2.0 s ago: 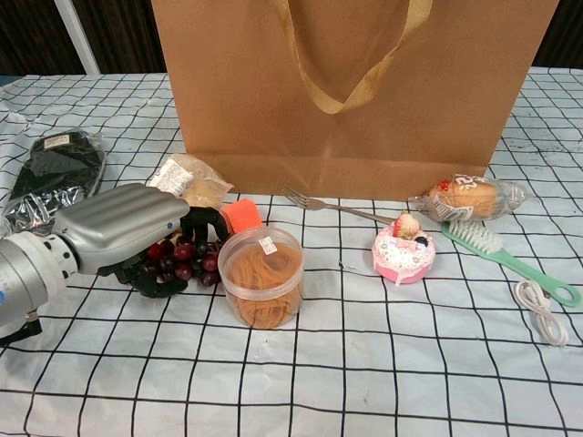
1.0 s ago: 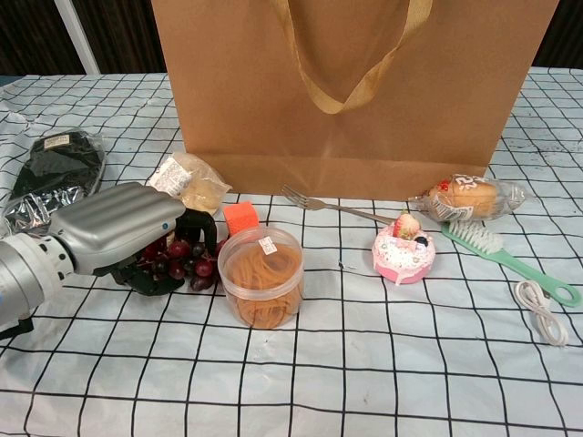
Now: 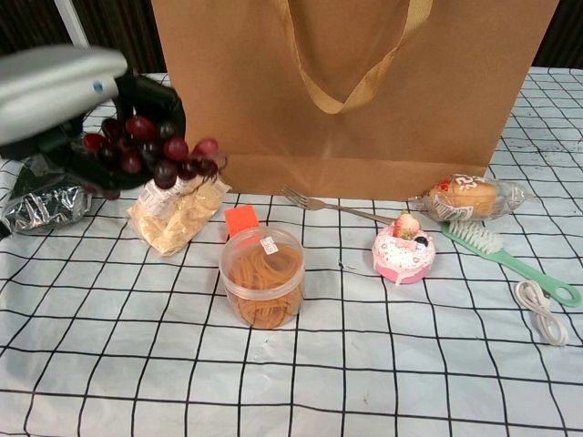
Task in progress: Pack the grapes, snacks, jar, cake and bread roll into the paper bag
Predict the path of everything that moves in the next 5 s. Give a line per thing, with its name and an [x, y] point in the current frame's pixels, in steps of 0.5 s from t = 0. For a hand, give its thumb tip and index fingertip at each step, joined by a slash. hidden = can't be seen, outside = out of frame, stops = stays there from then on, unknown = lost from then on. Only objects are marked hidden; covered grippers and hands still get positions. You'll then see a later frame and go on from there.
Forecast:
clear bag of snacks: [178, 204] [178, 204] [178, 204] [178, 204] [178, 204] [178, 204] [178, 204] [178, 204] [181, 201] [183, 197] [152, 159]
left robot hand: [146, 180]/[179, 135] outside outside outside outside outside outside [134, 223]/[158, 150] [168, 232]/[178, 154] [179, 221]/[185, 161] [143, 176]/[153, 127]

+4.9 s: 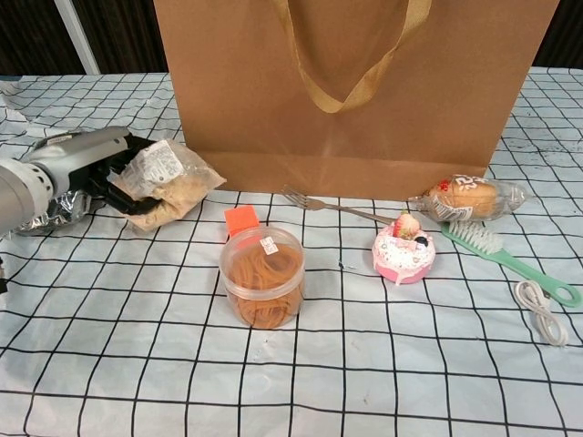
clear bag of snacks: [166, 185] [94, 55] hidden hidden hidden hidden hidden hidden hidden hidden hidden
clear jar with orange contents: [262, 278] [262, 278] [262, 278] [262, 278] [262, 278] [262, 278] [262, 278] [262, 278] [264, 277] [267, 267] [277, 203]
left robot hand: [158, 202]/[167, 152] [85, 71]/[100, 25] outside outside outside outside [30, 225]/[118, 108] [118, 270]/[205, 165] [211, 308]/[293, 217] [246, 305]/[317, 230] [261, 249]/[330, 168]

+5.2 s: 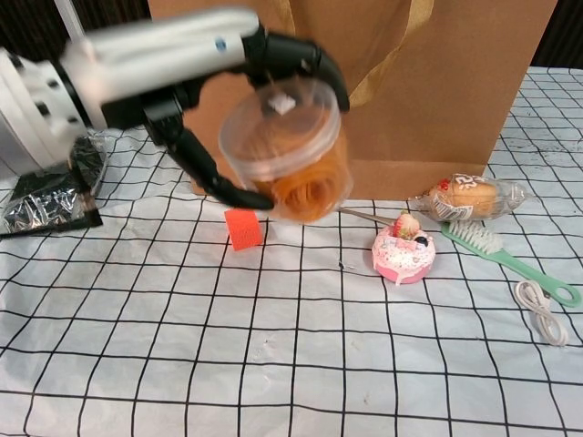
right robot hand: outside outside outside outside outside outside outside [501, 278]/[415, 162] [458, 274]/[379, 171] [392, 269]/[323, 187] [405, 280]/[343, 212]

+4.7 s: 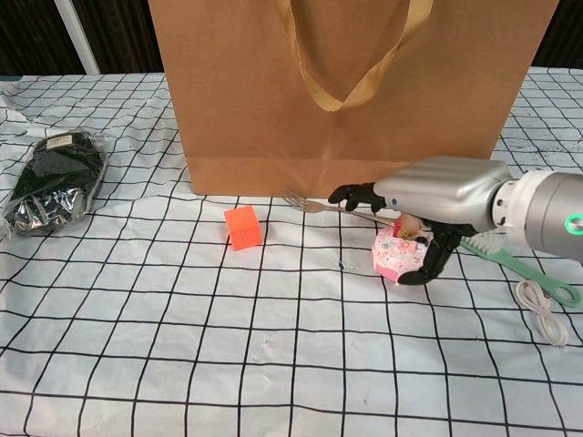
small pink strawberry cake: [404, 250] [404, 250] [404, 250] [429, 172] hidden hidden hidden hidden hidden hidden hidden
right robot hand: [401, 280]/[331, 200] [408, 281]/[351, 219] [414, 280]/[371, 236] [436, 208]/[396, 157] outside outside outside outside outside outside [581, 225]/[529, 119]

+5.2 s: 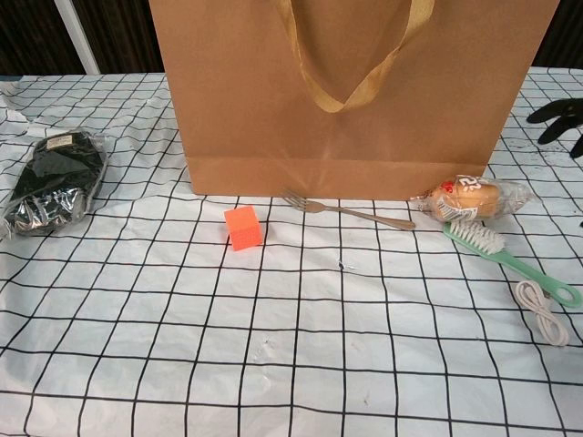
wrapped bread roll: [474, 198] [474, 198] [474, 198] [472, 198] [470, 198] [469, 197] [471, 183] [578, 86] hidden hidden hidden
right robot hand: [581, 225]/[529, 119] [519, 254]/[473, 155] [500, 246]/[456, 157] [484, 240]/[447, 169] [472, 229]/[442, 175] [465, 211]/[445, 176] [470, 194]/[452, 157] outside outside outside outside

